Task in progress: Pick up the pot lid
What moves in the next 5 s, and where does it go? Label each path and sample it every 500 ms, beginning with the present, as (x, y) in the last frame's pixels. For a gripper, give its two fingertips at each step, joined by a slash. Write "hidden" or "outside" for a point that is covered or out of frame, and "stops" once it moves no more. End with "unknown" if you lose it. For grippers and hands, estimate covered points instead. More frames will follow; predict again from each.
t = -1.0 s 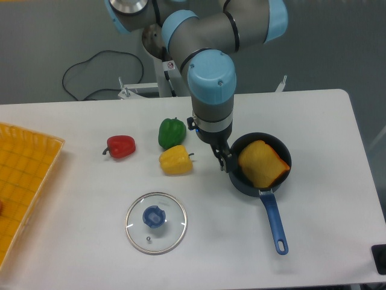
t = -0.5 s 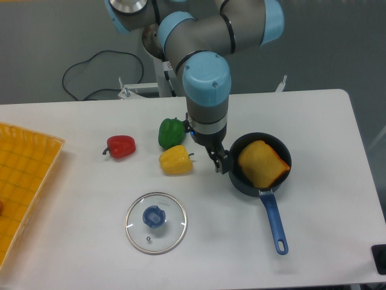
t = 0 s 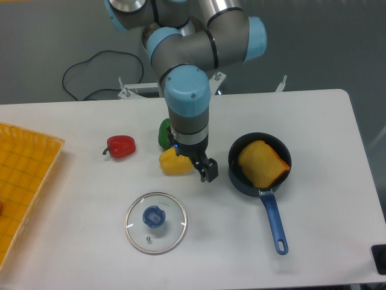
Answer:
glass pot lid with blue knob: (156, 223) (156, 223) (156, 223) (156, 223) (156, 223) (156, 223) (156, 223) (156, 223) (156, 223) (155, 220) (154, 210)
gripper: (204, 179)/(181, 155) (191, 189)/(163, 171) (176, 210)/(149, 192) (172, 219)/(146, 200) (170, 224)/(144, 205) (170, 226)/(144, 207) (170, 226)/(144, 208) (168, 226)/(142, 208) (164, 224)/(146, 212) (163, 224)/(147, 212) (160, 211)/(145, 196)

